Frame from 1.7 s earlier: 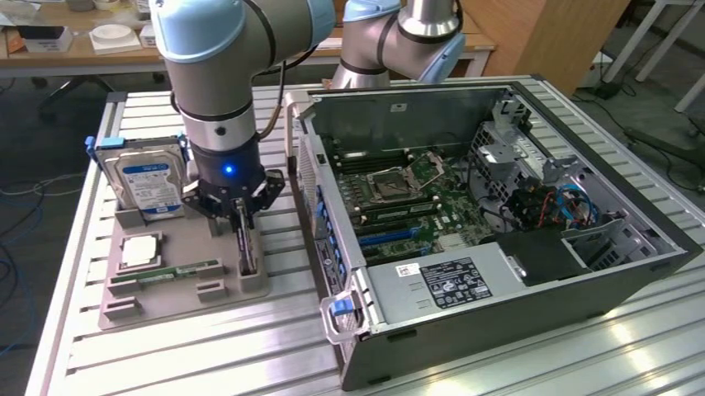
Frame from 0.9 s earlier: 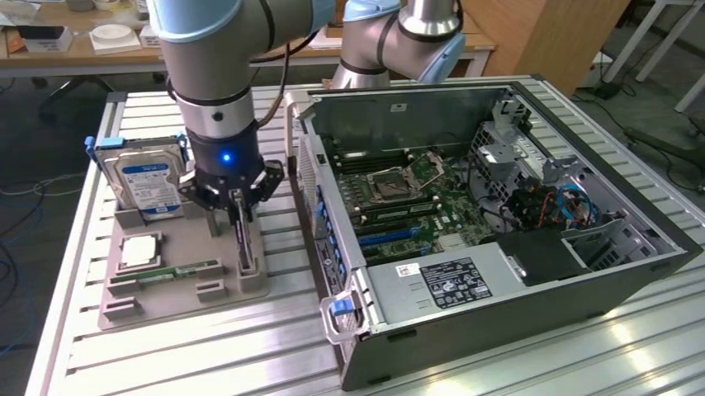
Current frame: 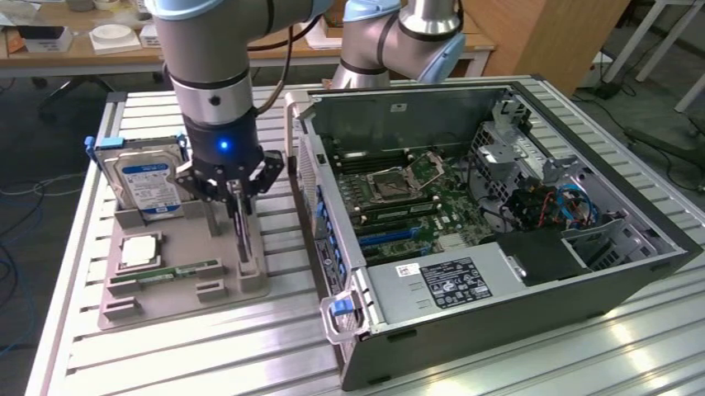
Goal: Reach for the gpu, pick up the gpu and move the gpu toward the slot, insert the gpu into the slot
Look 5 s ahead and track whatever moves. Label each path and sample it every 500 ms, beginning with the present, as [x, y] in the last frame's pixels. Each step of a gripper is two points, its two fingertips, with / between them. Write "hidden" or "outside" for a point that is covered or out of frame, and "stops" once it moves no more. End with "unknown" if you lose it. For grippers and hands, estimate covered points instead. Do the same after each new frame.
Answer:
graphics card: [240, 215] [240, 213] [239, 211] [239, 209] [238, 206] [237, 200] [235, 195] [234, 189] [233, 183] [232, 174] [230, 163]
gripper: [247, 212]/[233, 214] [247, 209]/[233, 211] [246, 208]/[233, 210] [246, 208]/[233, 210] [246, 204]/[232, 207] [245, 199]/[231, 201] [244, 194]/[230, 196] [244, 190]/[229, 192] [243, 184]/[228, 187] [242, 178]/[227, 180] [240, 169]/[225, 171]

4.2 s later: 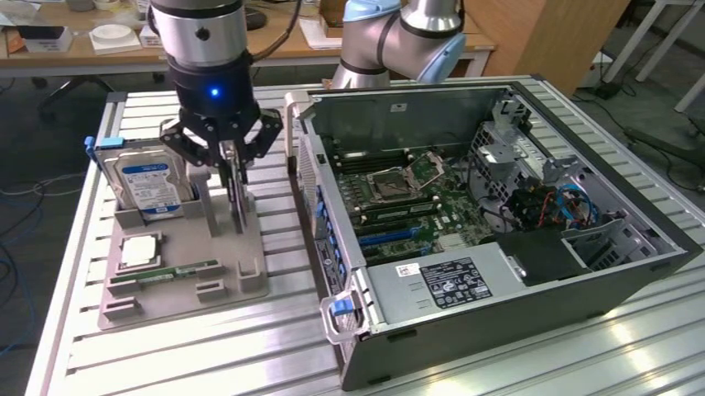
graphics card: [232, 180] [231, 170] [230, 159] [228, 147] [226, 133] [224, 123] [226, 118] [233, 118] [248, 117] [260, 117] [272, 117]
gripper: [242, 182]/[227, 184] [241, 176]/[226, 178] [240, 165]/[224, 167] [238, 152]/[222, 154] [236, 139]/[219, 141] [234, 128]/[217, 130] [233, 126]/[216, 127] [243, 125]/[226, 127] [258, 124]/[241, 126] [267, 127]/[250, 129] [276, 127]/[260, 128]

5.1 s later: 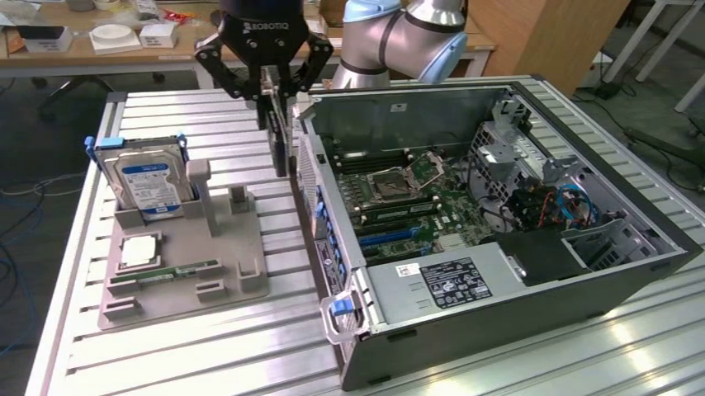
graphics card: [274, 117] [296, 117] [317, 117] [336, 118] [355, 120] [374, 121] [392, 122] [410, 123] [425, 124] [437, 125] [448, 125]
gripper: [280, 126]/[263, 128] [299, 125]/[283, 127] [318, 124]/[302, 126] [336, 123]/[321, 125] [353, 123]/[338, 124] [370, 122]/[356, 124] [386, 122]/[373, 124] [402, 122]/[389, 123] [418, 121]/[405, 123] [432, 121]/[420, 123] [447, 121]/[435, 123]

